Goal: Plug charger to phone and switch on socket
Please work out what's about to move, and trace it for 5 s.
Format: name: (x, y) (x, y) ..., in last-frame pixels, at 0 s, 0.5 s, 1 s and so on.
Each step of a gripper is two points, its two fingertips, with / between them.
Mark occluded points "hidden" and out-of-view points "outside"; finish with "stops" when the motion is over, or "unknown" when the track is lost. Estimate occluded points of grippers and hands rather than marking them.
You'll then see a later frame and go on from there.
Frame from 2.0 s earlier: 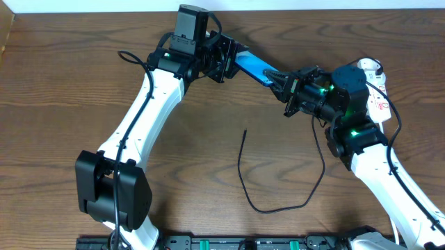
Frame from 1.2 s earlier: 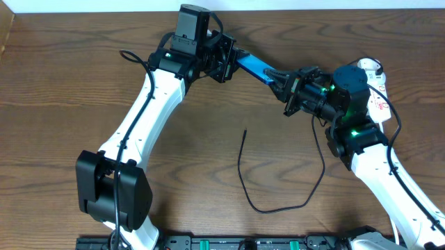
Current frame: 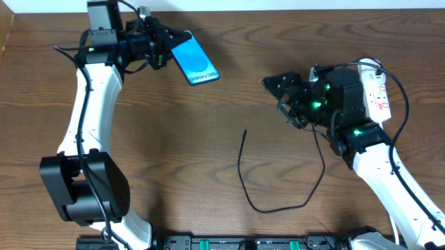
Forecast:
blue-screen smartphone: (193, 58) (172, 59) (166, 59) stops
robot's left gripper: (190, 37)/(190, 36) (169, 35)/(169, 34) (163, 34)/(163, 33) stops
robot's right gripper: (265, 81)/(276, 103) (257, 93)/(278, 109) (232, 102)/(260, 113) (223, 127)/(251, 136) (229, 135)/(251, 142) (234, 136)/(248, 140) (232, 137)/(246, 140) (233, 137)/(244, 141) (240, 140)/(240, 140) (234, 139)/(239, 140) (231, 140)/(241, 142)

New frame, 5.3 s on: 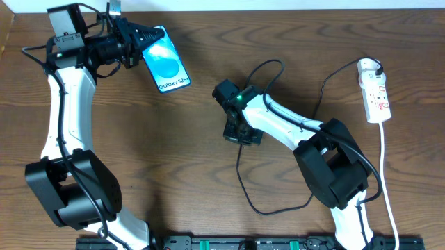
blue-screen smartphone: (165, 59) (165, 59) (165, 59) (164, 58) (164, 57) (164, 55) (167, 55) (164, 47) (163, 37) stops
black charging cable: (304, 143) (304, 143) (303, 143) (300, 140) (295, 136) (290, 131) (284, 127) (277, 121) (275, 118) (273, 115) (270, 111)
robot's left gripper: (163, 34)/(163, 33) (163, 34)/(163, 33) (163, 34)/(163, 33) (164, 34)/(164, 34) (165, 35)/(165, 34) (164, 29)/(164, 28) (167, 27)/(167, 27) (164, 18)/(164, 18) (159, 3)/(160, 3) stops
robot's right gripper: (237, 142)/(237, 142) (226, 141)/(242, 145) (235, 144)/(235, 144) (219, 133)/(219, 133) (206, 124)/(206, 124) (203, 119)/(203, 119) (196, 110)/(196, 110) (188, 102)/(188, 102) (185, 99)/(185, 99) (185, 93)/(185, 93) (182, 84)/(182, 84)

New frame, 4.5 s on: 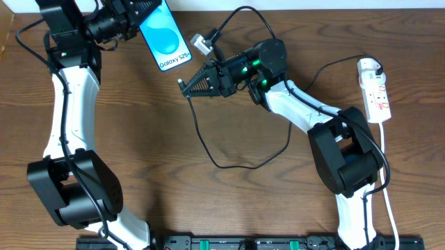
robot's left gripper: (161, 2)/(161, 1) (161, 2)/(161, 1) (161, 2)/(161, 2) (161, 2)/(161, 2) (161, 2)/(161, 2) (162, 3)/(162, 2) (165, 3)/(165, 3) (166, 5)/(166, 5) (166, 5)/(166, 5) (172, 9)/(172, 9) (169, 9)/(169, 9)
robot's right gripper: (185, 93)/(185, 93) (182, 84)/(182, 84) (182, 83)/(182, 83) (182, 83)/(182, 83) (182, 83)/(182, 83) (182, 83)/(182, 83) (182, 83)/(182, 83) (182, 84)/(182, 84) (182, 84)/(182, 84) (185, 76)/(178, 76) (193, 72)/(185, 72)

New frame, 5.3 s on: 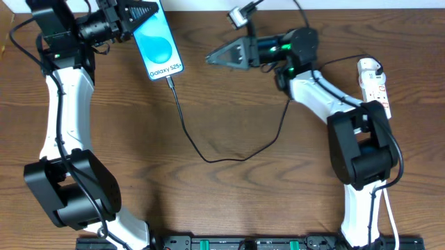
blue-screen smartphone: (156, 41) (156, 41) (156, 42) (164, 48) (180, 61) (225, 96) (251, 113) (252, 114) (252, 117) (249, 118) (248, 119)
black charging cable: (267, 112) (267, 112) (267, 112) (270, 115) (275, 121) (291, 135) (305, 144) stops
robot's left gripper: (158, 9)/(158, 8) (158, 10)/(158, 9) (158, 10)/(158, 9) (158, 9)/(158, 9) (179, 34)/(179, 33) (236, 80)/(237, 79) (259, 96)/(260, 95) (255, 98)/(256, 97) (253, 102)/(258, 99) (246, 104)/(265, 95) (230, 103)/(251, 94)
robot's right gripper: (215, 59)/(207, 60) (227, 51)/(223, 61) (222, 61)/(228, 76) (230, 84)/(248, 95) (250, 74)/(276, 83) (279, 76)/(311, 84) (280, 77)/(312, 86) stops

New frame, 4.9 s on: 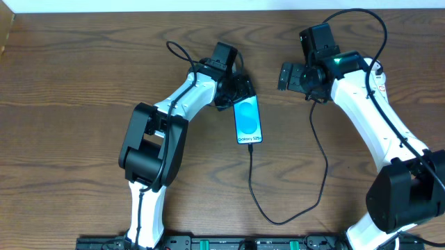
robot's left gripper: (233, 104)/(254, 95) (211, 100)/(233, 93) (169, 84)/(196, 77) (153, 75)/(183, 64) stops
robot's right gripper: (281, 80)/(314, 89) (282, 81)/(315, 89) (283, 82)/(316, 90) (283, 82)/(316, 90) (276, 85)/(308, 90) (319, 63)/(351, 69) (392, 66)/(423, 77) (376, 75)/(405, 80) (370, 80)/(397, 87) (363, 85)/(387, 95) (364, 74)/(388, 82)

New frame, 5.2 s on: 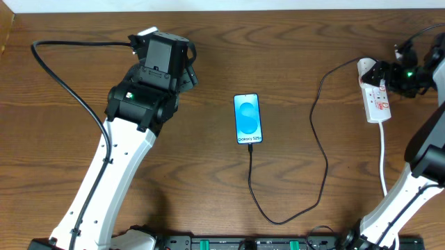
robot's left gripper: (152, 75)/(183, 64) (152, 75)/(183, 65) (152, 75)/(183, 65) (152, 75)/(183, 65) (152, 75)/(183, 65) (152, 76)/(183, 65) (152, 76)/(183, 65) (152, 76)/(183, 65) (152, 76)/(183, 65) (148, 79)/(179, 68) (122, 87)/(153, 71)
robot's right gripper: (357, 79)/(380, 87) (354, 80)/(378, 88) (353, 79)/(376, 86) (353, 79)/(375, 87) (351, 82)/(373, 89) (362, 87)/(387, 103) (389, 68)/(422, 85) stops

